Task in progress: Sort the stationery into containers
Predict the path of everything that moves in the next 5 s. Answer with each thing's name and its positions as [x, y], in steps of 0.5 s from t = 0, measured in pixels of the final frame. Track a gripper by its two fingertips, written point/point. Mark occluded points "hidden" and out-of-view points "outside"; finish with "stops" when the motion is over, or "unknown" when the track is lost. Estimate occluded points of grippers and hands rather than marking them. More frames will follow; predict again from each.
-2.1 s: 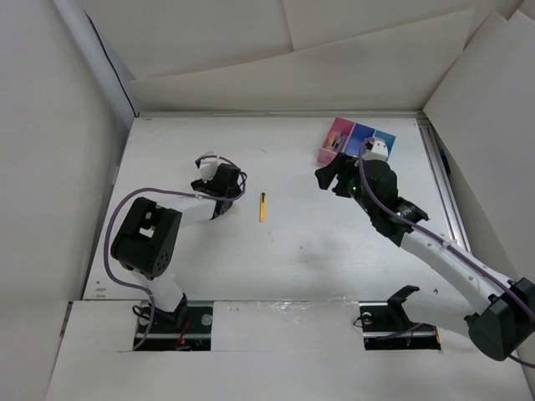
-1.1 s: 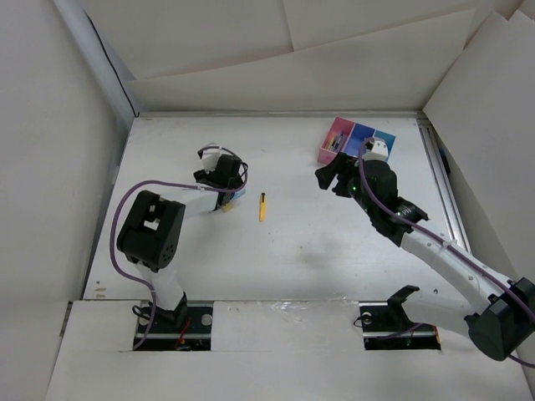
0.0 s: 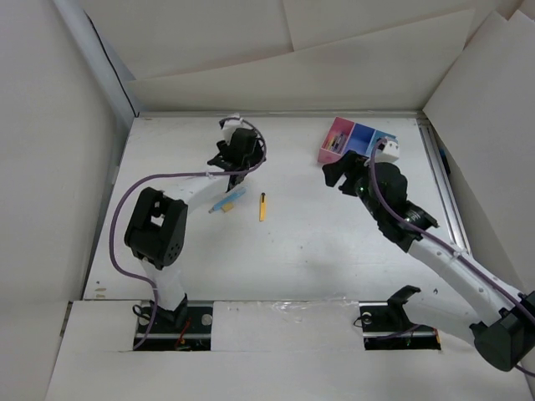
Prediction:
robot's left gripper: [240, 158]/[258, 152] [328, 131]/[346, 130] [347, 134]/[362, 132] [356, 140]/[370, 140] [356, 141]/[371, 140] [355, 140]/[372, 139] [335, 150]/[345, 150] [237, 144]/[248, 139] [194, 194]/[218, 176] [188, 204]/[212, 184] [175, 199]/[196, 177]
robot's right gripper: [324, 165]/[344, 171] [338, 154]/[358, 160] [340, 155]/[360, 161] [340, 155]/[360, 161] [344, 154]/[363, 160] [345, 153]/[365, 160] [361, 158]/[362, 158] [299, 193]/[299, 193] [240, 217]/[254, 214] [223, 212]/[239, 208] [222, 207]/[234, 205]

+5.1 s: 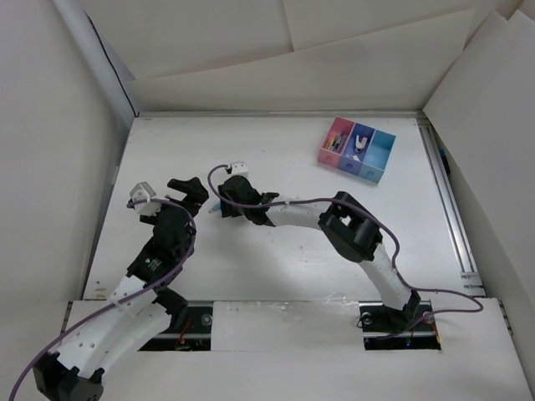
robot's left gripper: [174, 199]/[195, 177] [174, 199]/[195, 177] [173, 198]/[194, 176] [173, 197]/[193, 175] [188, 197]/[212, 178] [174, 193]/[196, 173] [172, 193]/[193, 174] [172, 195]/[193, 175] [182, 194]/[204, 176] [200, 194]/[225, 180] [202, 193]/[227, 180]
robot's right gripper: [222, 207]/[234, 205] [225, 208]/[233, 205] [229, 208]/[235, 207] [239, 201]/[245, 200] [317, 153]/[318, 153] [232, 213]/[249, 208] [223, 216]/[237, 210] [228, 214]/[235, 211] [269, 168]/[277, 168] [351, 148]/[358, 152] [351, 141]/[363, 148]

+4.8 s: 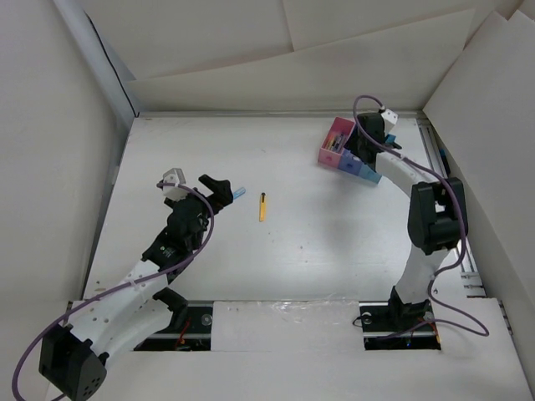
yellow utility knife: [262, 206] [262, 206] [262, 206] [263, 206] [266, 206] [266, 206] [286, 184] [360, 154] [385, 147] [380, 159] [380, 160]
robot's right gripper: [352, 144]/[363, 151] [311, 148]/[312, 148] [262, 202]/[274, 201] [261, 202]/[270, 201] [261, 203]/[270, 202] [264, 202]/[266, 202] [286, 178]/[288, 179] [362, 149]/[364, 150] [387, 144]/[388, 145] [384, 140]/[391, 147] [299, 152]/[299, 152]

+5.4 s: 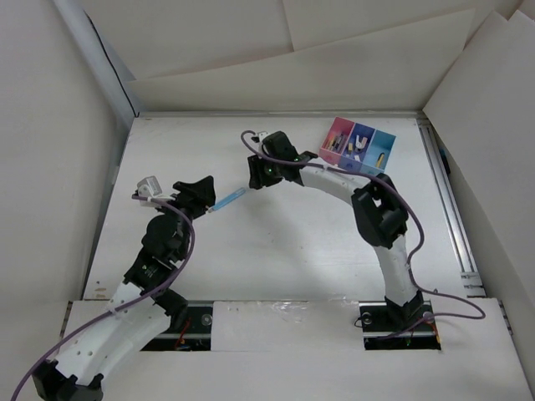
light blue pen: [227, 200] [227, 200] [227, 200] [222, 203] [217, 206] [217, 206] [217, 206] [217, 207] [217, 208] [218, 203] [236, 211]
robot's left gripper: [194, 185]/[210, 176] [191, 185]/[205, 176] [189, 185]/[203, 176] [189, 186]/[203, 177] [188, 186]/[202, 177] [186, 186]/[201, 177] [186, 186]/[200, 177] [184, 187]/[198, 177] [182, 187]/[196, 178] [181, 187]/[195, 178] [186, 189]/[201, 179]
robot's right gripper: [250, 186]/[260, 183] [238, 199]/[254, 189] [232, 197]/[248, 186] [224, 201]/[238, 190] [231, 210]/[238, 204] [227, 208]/[242, 197] [220, 206]/[235, 193] [218, 212]/[230, 201] [223, 212]/[231, 207] [226, 211]/[229, 209] [241, 220]/[244, 218]

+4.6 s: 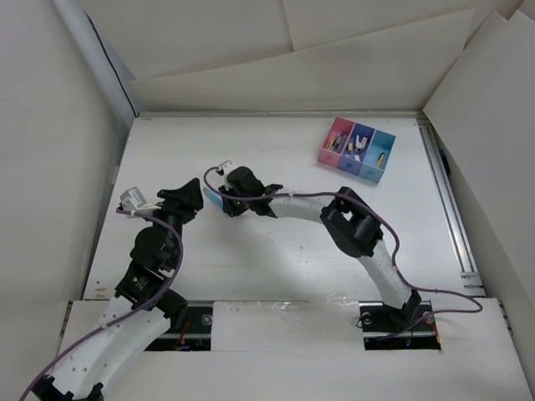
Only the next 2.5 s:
light blue pen: [218, 201] [242, 214] [298, 159] [357, 150] [374, 148] [376, 150]
robot's left gripper: [181, 188]/[195, 178] [190, 189]/[206, 180] [206, 191]/[226, 182] [225, 192]/[251, 187] [227, 191]/[253, 187] [230, 187]/[256, 185]
robot's right gripper: [226, 211]/[229, 209] [248, 222]/[251, 220] [299, 168]/[303, 169] [366, 150]/[369, 152] [377, 151]/[380, 154] [376, 149]/[388, 159]

